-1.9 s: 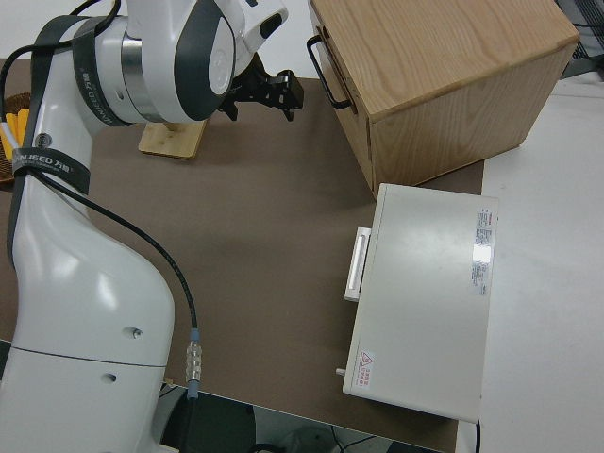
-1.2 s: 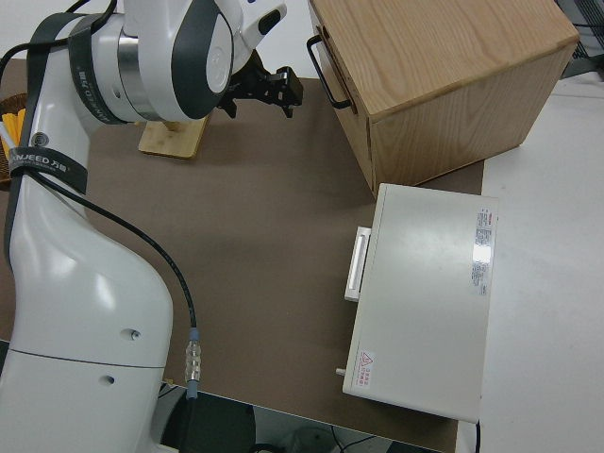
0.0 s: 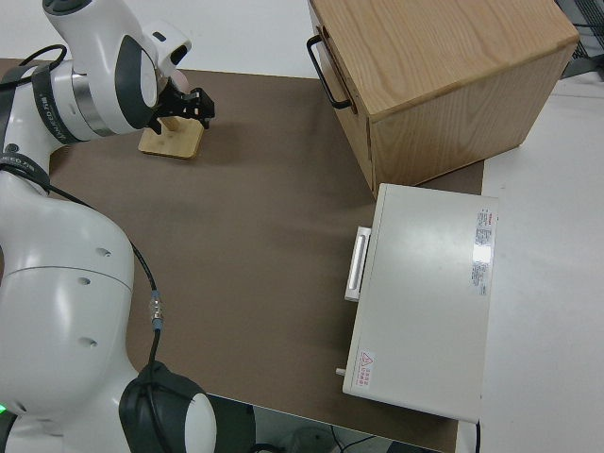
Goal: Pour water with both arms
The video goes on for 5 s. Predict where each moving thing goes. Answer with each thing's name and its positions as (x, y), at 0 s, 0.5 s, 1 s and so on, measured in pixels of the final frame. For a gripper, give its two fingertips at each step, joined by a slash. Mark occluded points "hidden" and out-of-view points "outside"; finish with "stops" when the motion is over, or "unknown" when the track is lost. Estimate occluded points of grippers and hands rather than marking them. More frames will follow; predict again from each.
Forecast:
pink mug: (168, 88) (168, 88) (168, 88) (168, 88) (168, 88) (170, 87) (174, 86) (179, 85) (196, 89) (216, 94) (237, 99)
robot's right gripper: (206, 125)/(163, 130) (192, 119)/(153, 126) (189, 103)/(153, 111) (190, 89)/(158, 98) (182, 88)/(169, 92) (182, 88)/(178, 89) (186, 84)/(183, 85) (192, 78)/(189, 79) (213, 66)/(210, 67) (233, 64)/(230, 65) (255, 89)/(252, 91)

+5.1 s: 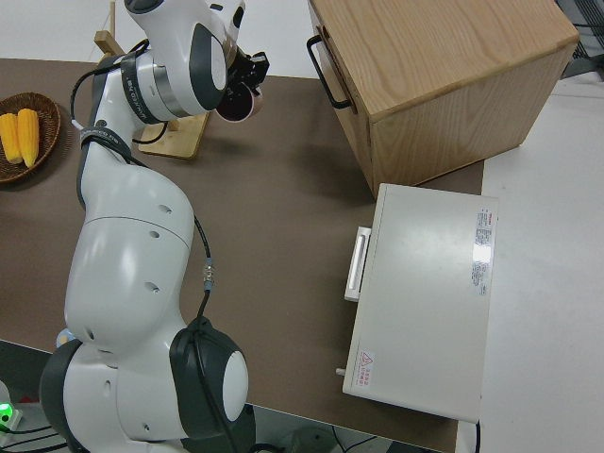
pink mug: (240, 100) (221, 141) (189, 172) (137, 186) (84, 200) (78, 201) stops
robot's right gripper: (256, 94)/(253, 96) (251, 136)/(248, 138) (200, 176)/(197, 177) (141, 205)/(138, 205) (104, 213)/(101, 213) (87, 217)/(84, 215) (82, 213)/(80, 212) (87, 210)/(77, 202) (87, 209)/(63, 187) (82, 192)/(54, 166) (130, 178)/(97, 155)

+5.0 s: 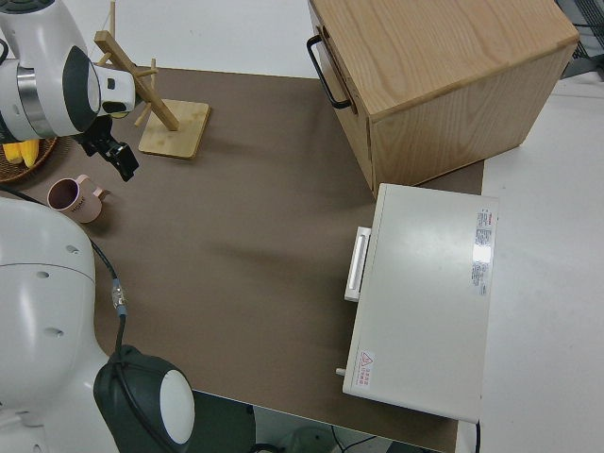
clear bottle with white top and black base: hidden hidden (17, 234) (21, 231) (26, 228) (28, 228) (30, 228) (26, 226) (20, 223) stops
robot's left gripper: outside (5, 235)/outside (23, 246)/(3, 241) (37, 247)/(17, 242) (34, 244)/(14, 239) (40, 243)/(19, 237) (38, 243)/(18, 237) (36, 240)/(15, 235) (28, 237)/(7, 232) stops
robot's right gripper: (130, 178)/(97, 155) (209, 157)/(167, 148) (269, 136)/(220, 135) (286, 125)/(235, 124) (292, 122)/(241, 122) (295, 122)/(243, 122) (301, 122)/(249, 121) (294, 121)/(241, 121) stops

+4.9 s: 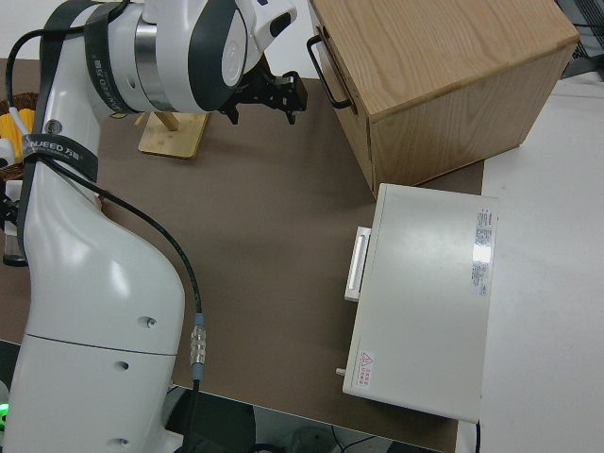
clear bottle with white top and black base: (18, 223) (20, 221) (23, 219) (23, 220) (10, 206) hidden hidden hidden hidden hidden hidden
robot's left gripper: (26, 237)/(4, 232) (25, 237)/(4, 231) (34, 234)/(14, 229) (35, 239)/(15, 234) (11, 207)/outside outside outside outside outside outside outside

